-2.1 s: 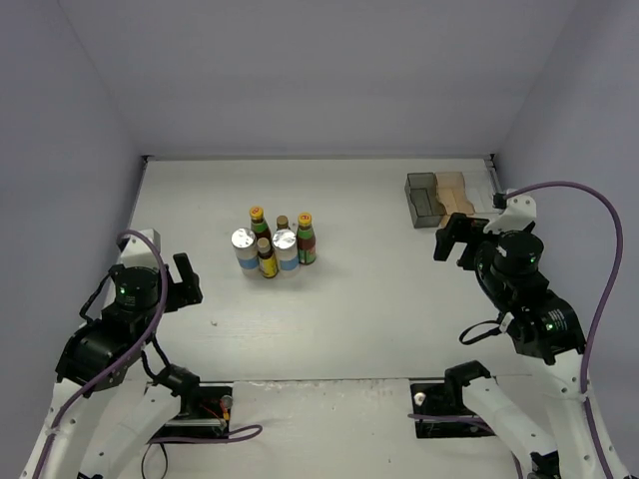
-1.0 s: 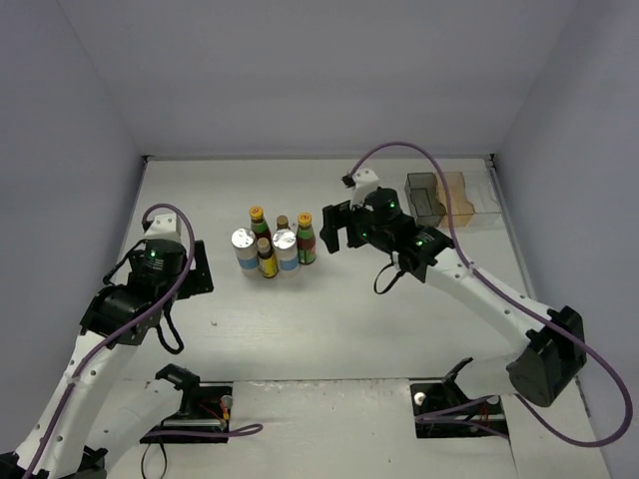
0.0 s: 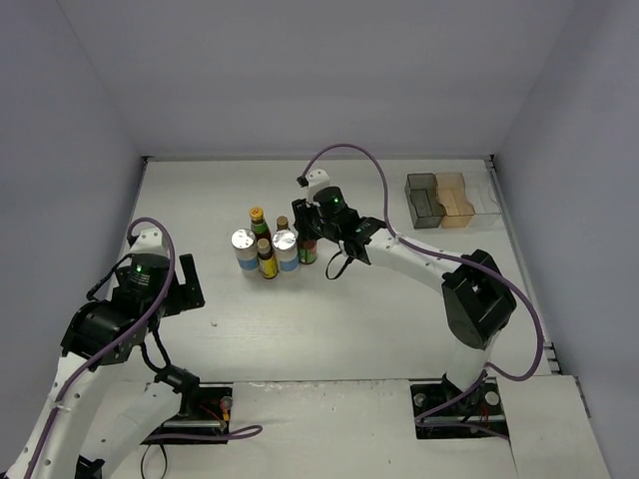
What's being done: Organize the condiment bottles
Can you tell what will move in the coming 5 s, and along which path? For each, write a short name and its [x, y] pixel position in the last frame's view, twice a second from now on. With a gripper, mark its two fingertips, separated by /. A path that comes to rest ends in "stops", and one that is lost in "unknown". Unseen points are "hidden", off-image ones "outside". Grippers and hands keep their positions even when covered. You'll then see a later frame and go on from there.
red sauce bottle with yellow cap: [307, 241] [353, 213] [445, 165] [490, 157] [482, 172] stops
red sauce bottle with yellow cap: [261, 232] [261, 232] [261, 232] [261, 232] [261, 232] [261, 232] [261, 232] [261, 232] [261, 232] [261, 232] [283, 203]
robot's left gripper: [164, 294]/[200, 288] [164, 294]/[199, 288] [168, 288]/[203, 283] [172, 285]/[207, 281] [176, 279]/[211, 277] [179, 280]/[213, 277] [178, 279]/[213, 276] [172, 280]/[207, 276] [161, 288]/[197, 283] [158, 295]/[194, 289] [158, 295]/[194, 289]
robot's right gripper: [296, 226]/[306, 221] [330, 211]/[340, 207] [448, 144]/[461, 144] [484, 138]/[496, 139] [476, 154]/[487, 155] [474, 148]/[504, 153] [476, 112]/[512, 116] [315, 152]/[344, 135] [249, 230]/[270, 209] [244, 229]/[260, 213] [245, 215]/[252, 208]

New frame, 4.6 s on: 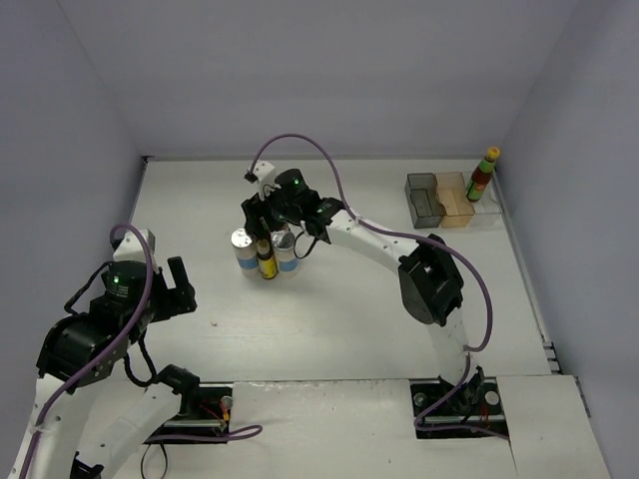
red sauce bottle with yellow cap: [261, 232] [286, 198] [327, 165] [462, 152] [504, 178] [496, 185] [492, 188] [489, 191] stops
robot's left gripper: [158, 295]/[194, 289] [158, 295]/[194, 289] [163, 289]/[198, 282] [181, 277]/[215, 273] [189, 270]/[222, 267] [185, 259]/[219, 257] [189, 235]/[222, 234] [179, 226]/[212, 219] [178, 239]/[210, 232] [170, 255]/[204, 247] [166, 270]/[200, 262]
robot's right gripper: [244, 228]/[258, 214] [245, 209]/[252, 202] [320, 146]/[330, 141] [482, 132]/[495, 132] [506, 158]/[517, 160] [498, 162]/[509, 164] [493, 164]/[503, 166] [484, 171]/[501, 174] [483, 144]/[516, 148] [350, 167]/[380, 154] [280, 238]/[304, 217]

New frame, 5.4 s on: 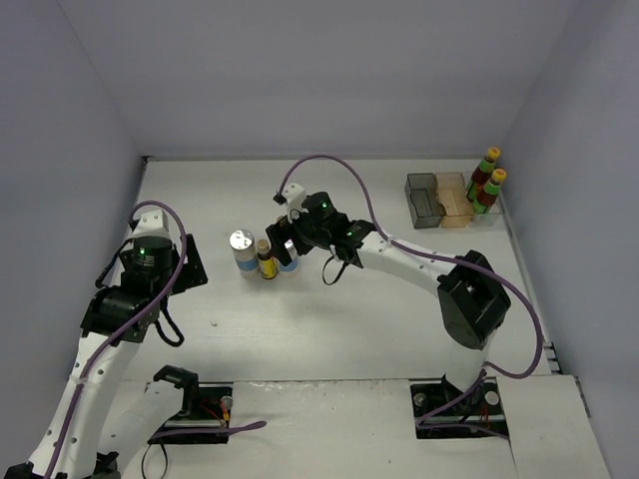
white shaker with blue label: [286, 252] [293, 247] [397, 186] [460, 173] [454, 177] stops
robot's left gripper: [166, 274]/[199, 266] [165, 275]/[199, 267] [166, 274]/[200, 266] [168, 270]/[202, 262] [171, 270]/[205, 262] [172, 269]/[205, 261] [169, 272]/[203, 264] [185, 255]/[217, 248] [217, 230]/[246, 219] [231, 242]/[259, 232] [234, 246]/[252, 240]
robot's right gripper: [271, 254]/[293, 234] [279, 250]/[294, 238] [395, 171]/[415, 167] [449, 160]/[468, 161] [443, 165]/[461, 166] [438, 148]/[469, 150] [328, 161]/[357, 142] [295, 223]/[319, 202] [360, 230]/[392, 216] [370, 244]/[402, 231] [370, 246]/[402, 233]

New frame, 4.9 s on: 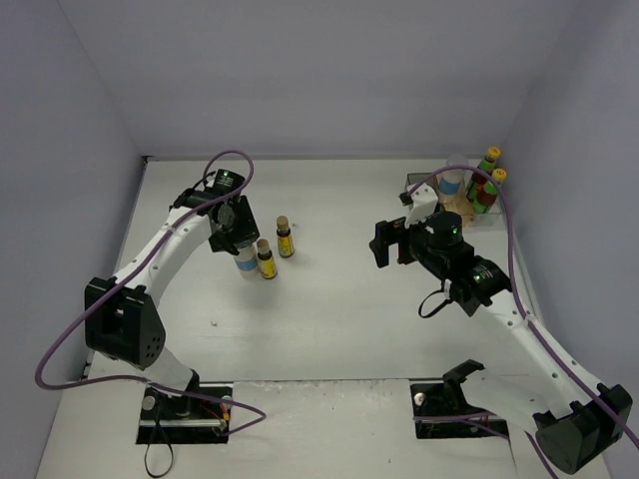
white shaker with blue label: [245, 253] [243, 216] [294, 214] [352, 243] [360, 247] [360, 247] [360, 247] [360, 247] [381, 227] [443, 193] [469, 188]
robot's left gripper: [235, 245]/[254, 239] [218, 215]/[240, 212] [300, 201]/[320, 207] [350, 229]/[368, 237] [359, 234]/[376, 241] [338, 213]/[367, 223] [195, 208]/[230, 203] [164, 268]/[198, 260] [169, 280]/[202, 272] [171, 284]/[203, 275] [163, 274]/[197, 266]
robot's right gripper: [370, 246]/[402, 233] [372, 243]/[405, 231] [401, 228]/[438, 225] [422, 237]/[459, 240] [415, 243]/[452, 243] [405, 243]/[441, 239] [362, 238]/[395, 229] [347, 237]/[377, 228] [357, 234]/[375, 229] [448, 164]/[469, 166] [460, 174]/[480, 177]

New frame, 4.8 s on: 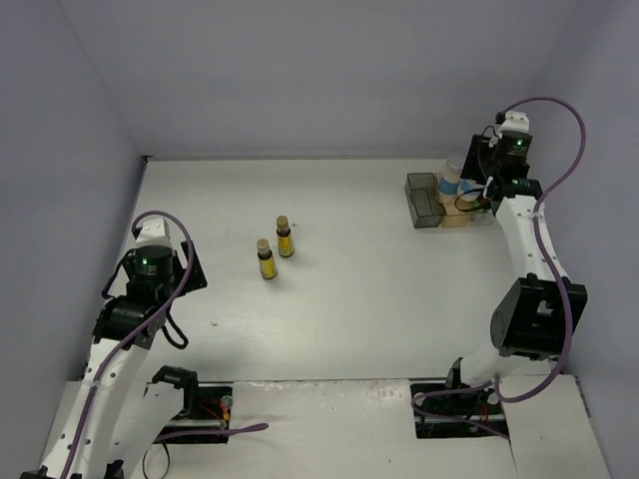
white shaker with blue label: [471, 185] [465, 192] [460, 199] stops
small dark bottle with yellow label: [285, 237] [285, 237] [285, 237] [285, 237] [285, 237] [285, 237] [286, 236] [354, 197] [419, 172] [429, 181] [426, 188]
robot's left gripper: [165, 277]/[198, 269] [164, 275]/[197, 267] [164, 279]/[198, 271] [163, 280]/[197, 272] [160, 278]/[194, 269] [158, 288]/[193, 279] [157, 292]/[191, 282] [157, 291]/[192, 281] [160, 285]/[194, 275] stops
robot's right gripper: [467, 166]/[488, 170] [456, 178]/[476, 181] [451, 188]/[470, 191] [430, 169]/[459, 170] [322, 196]/[345, 186] [277, 230]/[297, 216] [276, 226]/[282, 223] [333, 190]/[340, 186] [428, 152]/[437, 151] [421, 171]/[429, 170] [411, 173]/[434, 172]

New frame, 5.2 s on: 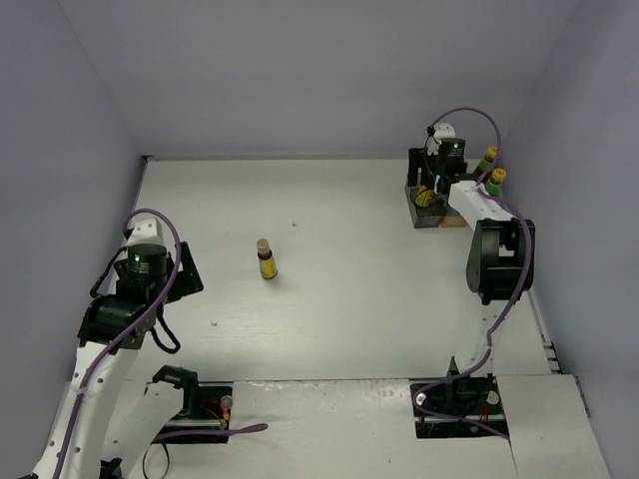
small dark bottle with yellow label: [267, 259] [267, 259] [267, 259] [267, 259] [267, 259] [317, 233] [424, 196] [432, 199] [431, 204] stops
robot's right gripper: [409, 175]/[433, 173] [382, 144]/[414, 135] [276, 234]/[298, 211] [256, 271]/[272, 253] [254, 259]/[262, 250] [302, 233]/[310, 227] [422, 176]/[433, 175] [426, 189]/[437, 188] [427, 195]/[437, 195] [422, 190]/[445, 191] [443, 165]/[477, 167]

